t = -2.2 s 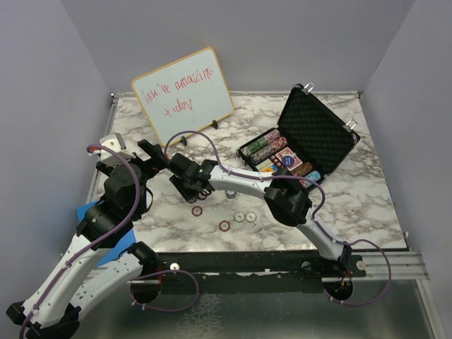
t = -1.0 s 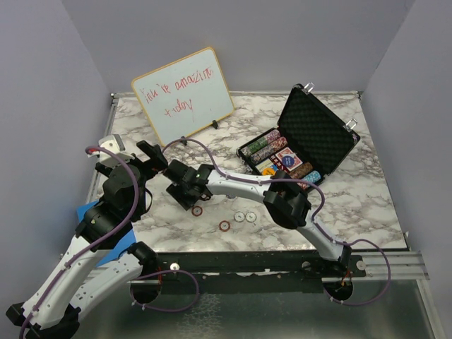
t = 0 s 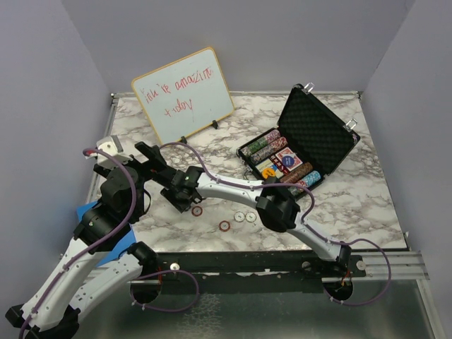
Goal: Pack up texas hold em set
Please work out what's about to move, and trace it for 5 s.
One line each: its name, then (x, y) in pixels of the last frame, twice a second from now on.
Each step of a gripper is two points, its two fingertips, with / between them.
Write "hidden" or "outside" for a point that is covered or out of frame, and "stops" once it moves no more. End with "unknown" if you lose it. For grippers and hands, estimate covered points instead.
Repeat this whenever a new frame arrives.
blue and white poker chip: hidden hidden (165, 220) (161, 218) (161, 218) (160, 218) (160, 218) hidden hidden (206, 226) (223, 232)
robot's left gripper: (129, 158)/(156, 146) (128, 158)/(155, 146) (129, 158)/(155, 146) (130, 158)/(157, 145) (119, 148)/(148, 135) (120, 149)/(149, 136) (121, 149)/(149, 137) (122, 151)/(150, 138) (122, 151)/(150, 138) (129, 153)/(156, 141) (147, 156)/(173, 145)
robot's right gripper: (183, 209)/(189, 202) (191, 204)/(196, 199) (209, 192)/(215, 187) (182, 199)/(193, 189) (159, 215)/(165, 206) (160, 217)/(163, 212) (155, 219)/(162, 207) (151, 220)/(158, 208) (165, 219)/(168, 214) (202, 227)/(205, 222) (218, 234)/(224, 222)

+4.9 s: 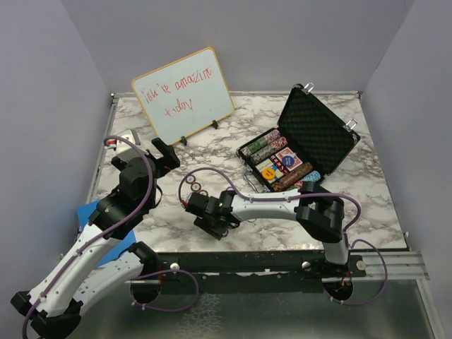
blue and white poker chip: (223, 232) (224, 232) hidden (224, 232) (224, 232) (228, 217) (230, 204) (231, 192) stops
robot's right gripper: (218, 233)/(224, 223) (218, 236)/(224, 223) (221, 236)/(227, 223) (220, 236)/(226, 223) (221, 235)/(225, 227) (225, 219)/(230, 212) (227, 196)/(234, 191) (228, 187)/(235, 182) (229, 192)/(236, 186) (226, 193)/(237, 184) (222, 191)/(234, 183)

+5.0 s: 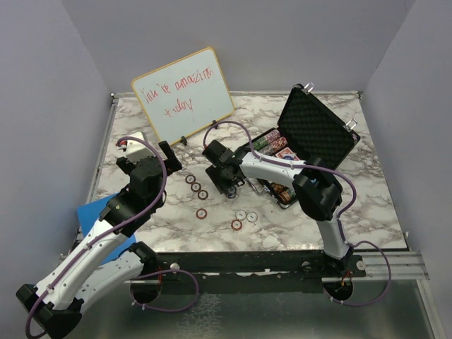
blue and white poker chip: (231, 191) (232, 191) (232, 192) hidden hidden hidden hidden hidden (227, 160) hidden hidden
flat blue box: (107, 229) (107, 229) (107, 229) (107, 229) (107, 229) (107, 229) (105, 225) (104, 221) stops
robot's left gripper: (144, 159)/(171, 150) (143, 159)/(170, 150) (141, 159)/(168, 149) (141, 159)/(168, 149) (140, 159)/(167, 149) (150, 164)/(175, 155) (174, 176)/(196, 171) (210, 173)/(227, 175) (216, 164)/(225, 165) (217, 160)/(227, 162) (224, 160)/(226, 160)
robot's right gripper: (222, 191)/(234, 183) (224, 190)/(234, 183) (228, 191)/(234, 187) (226, 195)/(237, 188) (231, 197)/(238, 192) (230, 193)/(238, 188) (227, 177)/(235, 175) (224, 156)/(232, 157) (225, 155)/(232, 158) (221, 155)/(228, 159) (218, 157)/(225, 162)

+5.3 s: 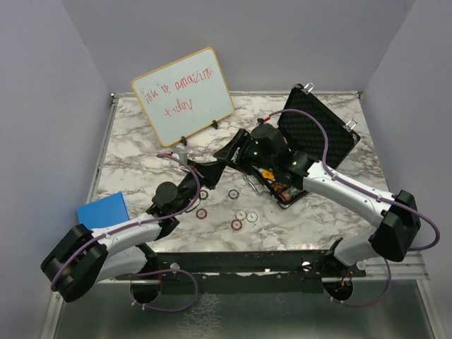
blue and white poker chip: hidden hidden (232, 185) (232, 186) (237, 165) (245, 152) hidden hidden hidden hidden hidden
robot's left gripper: (224, 160)/(225, 161) (227, 167)/(228, 168) (236, 185)/(237, 186) (236, 189)/(237, 190) (212, 167)/(226, 185) (176, 167)/(199, 167) (174, 169)/(198, 168) stops
robot's right gripper: (216, 155)/(228, 163) (226, 156)/(239, 149) (233, 185)/(233, 176) (234, 188)/(234, 187) (235, 168)/(235, 168) (255, 152)/(255, 152) (253, 153)/(253, 153) (252, 158)/(257, 155) (250, 155)/(258, 150) (228, 183)/(240, 175) (229, 197)/(240, 188)

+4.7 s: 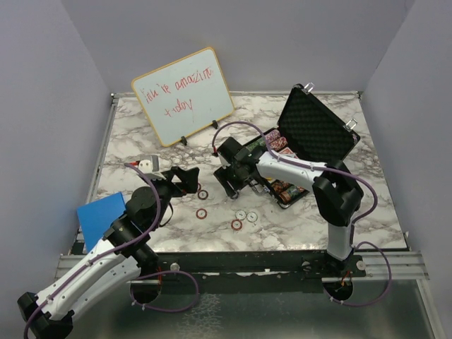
blue and white poker chip: (233, 194) (233, 194) (234, 194) (234, 194) (235, 192) hidden hidden (133, 211) (135, 210) hidden hidden
robot's left gripper: (174, 170)/(197, 168) (175, 171)/(198, 169) (175, 172)/(198, 169) (176, 172)/(198, 170) (178, 179)/(199, 175) (193, 191)/(211, 188) (207, 192)/(221, 191) (190, 187)/(209, 180) (172, 183)/(193, 174) (151, 179)/(172, 167) (131, 193)/(149, 178)
robot's right gripper: (229, 194)/(241, 185) (228, 197)/(239, 189) (231, 194)/(239, 189) (231, 195)/(238, 190) (233, 194)/(238, 190) (234, 184)/(240, 181) (230, 181)/(236, 181) (228, 180)/(236, 180) (228, 180)/(237, 179) (235, 187)/(245, 185) (237, 193)/(246, 190)

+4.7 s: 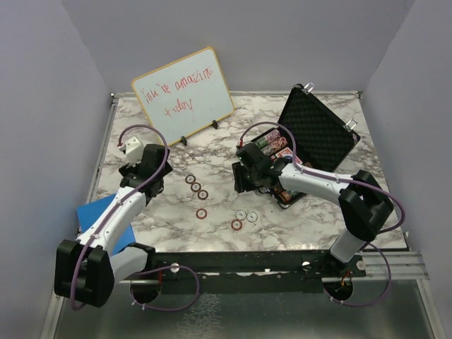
blue and white poker chip: hidden (135, 210) (135, 210) (135, 210) hidden hidden (147, 203) (153, 203) (162, 203) hidden (213, 197)
brown poker chip: (203, 194) (203, 194) (203, 194) (203, 194) (203, 194) (203, 194) (203, 194) (203, 194) (203, 194) hidden (217, 188)
robot's left gripper: (140, 179)/(160, 165) (134, 202)/(150, 189) (132, 205)/(146, 191) (136, 207)/(145, 196) (150, 200)/(157, 190) (141, 195)/(157, 178) (140, 204)/(153, 192) (143, 204)/(152, 197) (172, 204)/(180, 198) (209, 202)/(218, 198) (196, 199)/(213, 192)
robot's right gripper: (236, 189)/(245, 186) (237, 193)/(246, 190) (236, 194)/(245, 191) (236, 194)/(245, 192) (236, 195)/(245, 192) (236, 196)/(245, 193) (237, 197)/(246, 194) (237, 197)/(246, 194) (243, 195)/(252, 192) (251, 190)/(260, 188) (245, 187)/(255, 185)

